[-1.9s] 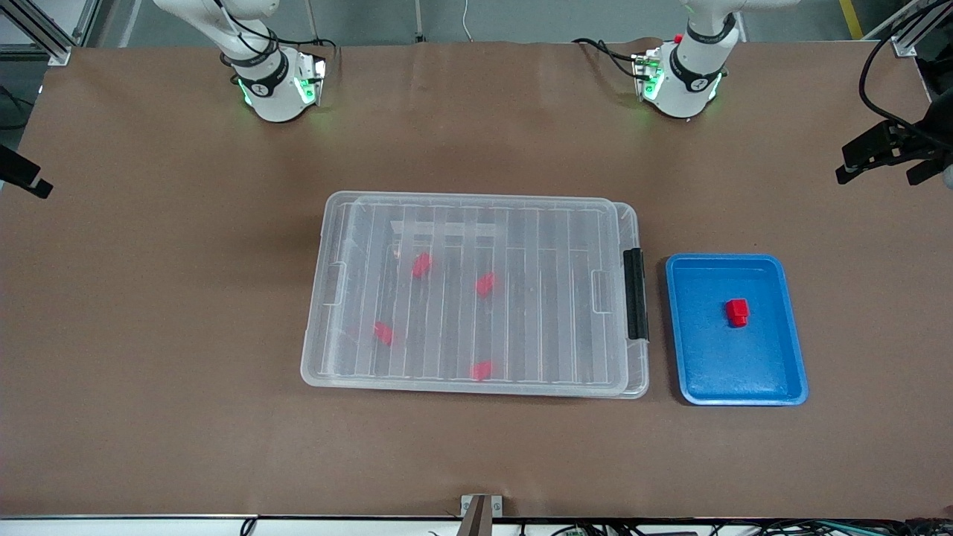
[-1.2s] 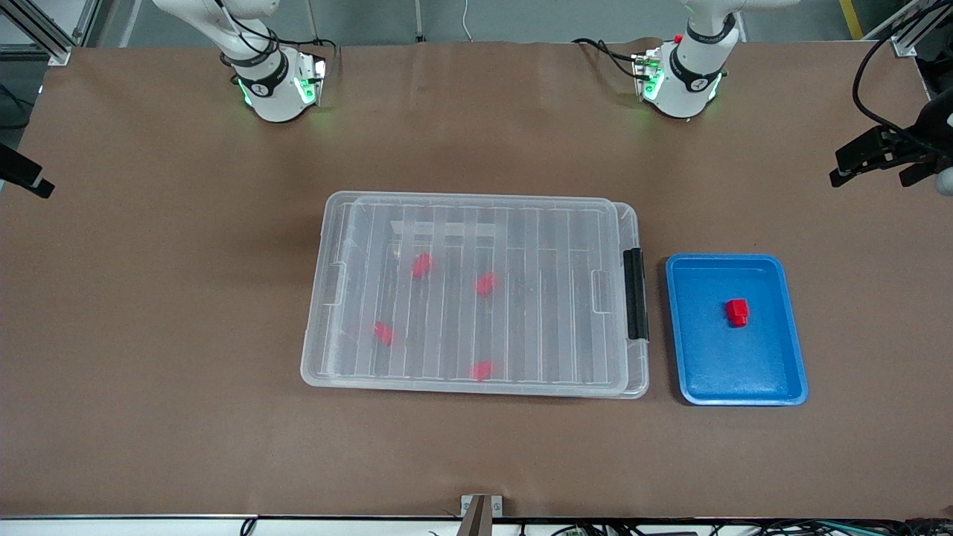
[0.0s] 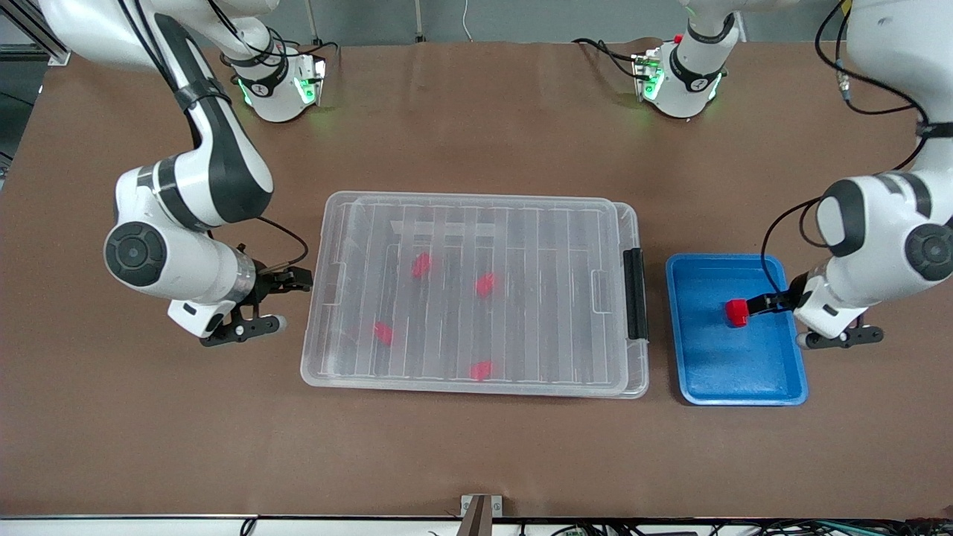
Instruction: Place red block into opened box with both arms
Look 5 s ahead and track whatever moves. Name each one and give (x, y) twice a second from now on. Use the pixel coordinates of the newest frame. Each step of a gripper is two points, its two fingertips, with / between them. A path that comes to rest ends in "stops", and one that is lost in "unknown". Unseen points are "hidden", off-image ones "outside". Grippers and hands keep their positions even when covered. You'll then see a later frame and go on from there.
clear plastic box lid: (468, 290) (468, 290) (468, 290) (466, 290) (440, 290) (390, 292) (381, 293) stops
red block: (737, 313) (737, 313) (737, 314) (743, 318) (779, 316) (744, 294) (627, 274) hidden hidden hidden (566, 311)
robot's left gripper: (751, 312)/(791, 307) (727, 321)/(764, 316) (723, 311)/(751, 307) (730, 314)/(744, 312) (765, 317)/(782, 316) (726, 286)/(745, 287) (618, 272)/(635, 274) (564, 297)/(580, 299) (556, 304)/(571, 306) (553, 309)/(588, 313) (594, 269)/(643, 277)
robot's right gripper: (260, 297)/(305, 286) (285, 301)/(329, 289) (291, 305)/(334, 294) (283, 308)/(326, 297) (252, 310)/(296, 299) (197, 321)/(242, 307) (186, 319)/(232, 305) (108, 295)/(164, 297) outside/(28, 220) outside/(34, 207) outside/(45, 198)

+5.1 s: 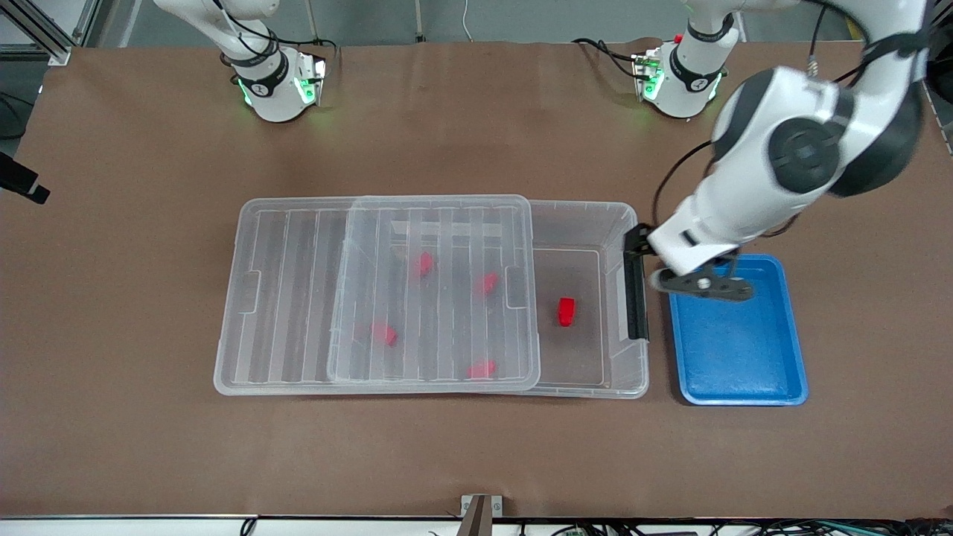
clear plastic box lid: (381, 293) (381, 293) (381, 293) (381, 293) (393, 293) (409, 292) (434, 291) (460, 290) stops
robot's left gripper: (631, 256)/(683, 264) (745, 239)/(806, 239) (787, 232)/(849, 231) (791, 217)/(852, 216) stops
robot's right gripper: outside/(44, 198) outside/(52, 203) (114, 284)/(129, 282) (190, 300)/(190, 300) (220, 297)/(220, 296) (252, 293)/(252, 292) (282, 287)/(282, 287) (302, 284)/(303, 284) (307, 284)/(307, 284) (226, 293)/(258, 292) (44, 231)/(101, 239)

